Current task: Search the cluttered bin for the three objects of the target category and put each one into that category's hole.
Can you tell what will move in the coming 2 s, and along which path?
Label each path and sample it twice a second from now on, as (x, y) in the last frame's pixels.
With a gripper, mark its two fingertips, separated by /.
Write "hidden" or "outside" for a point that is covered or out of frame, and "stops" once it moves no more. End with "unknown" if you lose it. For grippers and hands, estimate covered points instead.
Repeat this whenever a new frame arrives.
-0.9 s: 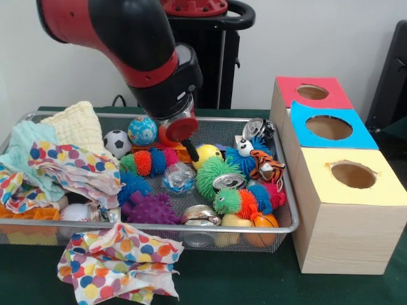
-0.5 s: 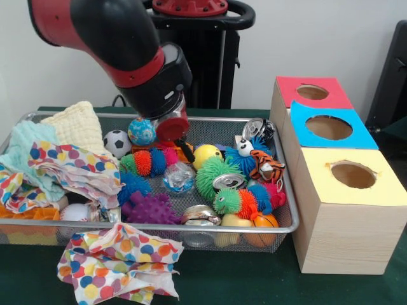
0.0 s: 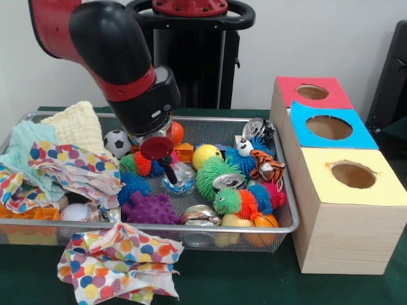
crushed silver and blue can: (179, 178) (183, 179) (186, 176) (175, 184) (163, 191)
gripper: (173, 176)/(169, 162) (185, 184)/(178, 171) (189, 181)/(181, 168) (175, 189)/(167, 176) (149, 196)/(147, 193)

